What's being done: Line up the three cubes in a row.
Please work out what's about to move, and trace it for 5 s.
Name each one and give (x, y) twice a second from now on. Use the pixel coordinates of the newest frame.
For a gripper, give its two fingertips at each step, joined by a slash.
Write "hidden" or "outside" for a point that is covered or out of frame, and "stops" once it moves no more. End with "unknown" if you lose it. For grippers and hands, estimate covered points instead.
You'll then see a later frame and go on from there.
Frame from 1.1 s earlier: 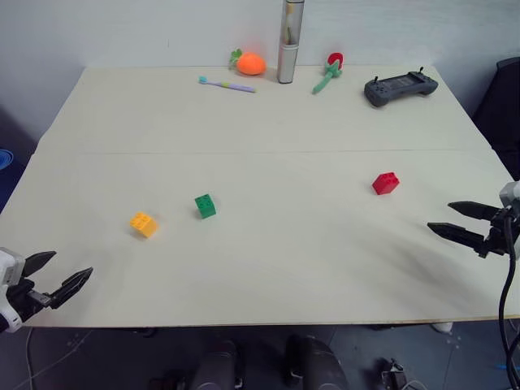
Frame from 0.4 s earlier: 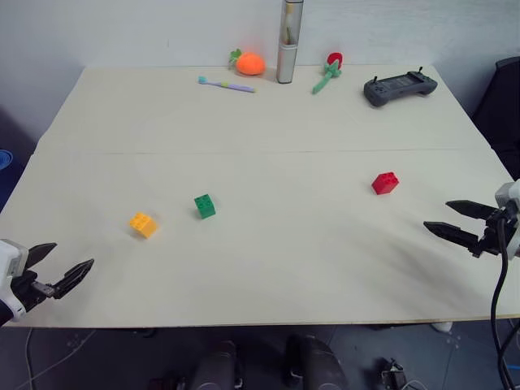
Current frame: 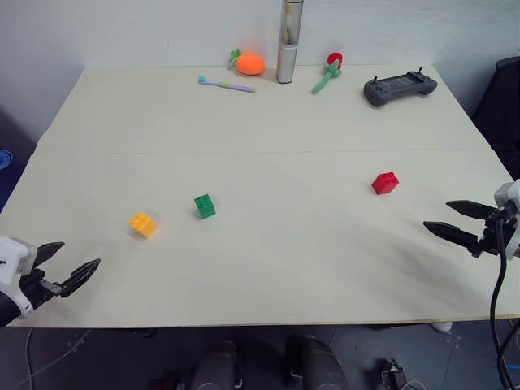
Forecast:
red cube: (386, 184) (385, 183) (382, 183) (385, 183) (370, 205) (348, 239) (326, 273) (327, 273) stops
green cube: (206, 206) (205, 206) (202, 206) (204, 206) (205, 205) (206, 205) (206, 205) (207, 205) (211, 204) (210, 203) (219, 214)
left gripper: (65, 243)/(101, 258) (129, 208)/(154, 234) (215, 178)/(227, 219) (222, 182)/(231, 224) (227, 194)/(232, 238) (232, 213)/(232, 259) (238, 232)/(232, 280) (174, 230)/(184, 271) (138, 222)/(157, 257) (196, 191)/(207, 219) (221, 202)/(229, 224)
right gripper: (445, 203)/(422, 223) (417, 179)/(395, 196) (384, 170)/(374, 172) (384, 175)/(368, 183) (368, 195)/(355, 212) (340, 225)/(336, 253) (312, 255)/(318, 294) (324, 226)/(330, 270) (328, 208)/(332, 254) (326, 215)/(325, 261) (329, 221)/(327, 268)

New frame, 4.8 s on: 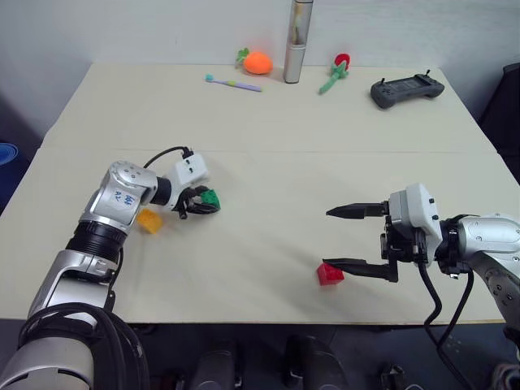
green cube: (210, 202) (234, 236) (253, 271) (254, 269) (254, 271) (251, 273) stops
yellow cube: (149, 221) (151, 221) (152, 220) (152, 220) (151, 220) (147, 222) (151, 221) (144, 223) (144, 225) (145, 226) (178, 261)
left gripper: (210, 189)/(220, 209) (238, 225)/(242, 249) (257, 261)/(260, 283) (258, 257)/(263, 282) (262, 255)/(264, 293) (191, 212)/(204, 245) (91, 244)/(122, 264) (122, 215)/(150, 232) (149, 209)/(165, 219) (152, 214)/(163, 222) (198, 255)/(196, 275)
right gripper: (326, 214)/(322, 260) (332, 233)/(333, 281) (336, 249)/(340, 300) (335, 249)/(338, 298) (332, 249)/(337, 299) (328, 227)/(332, 275) (318, 214)/(325, 261) (316, 220)/(323, 268) (318, 221)/(322, 269) (319, 219)/(323, 267) (318, 226)/(322, 275)

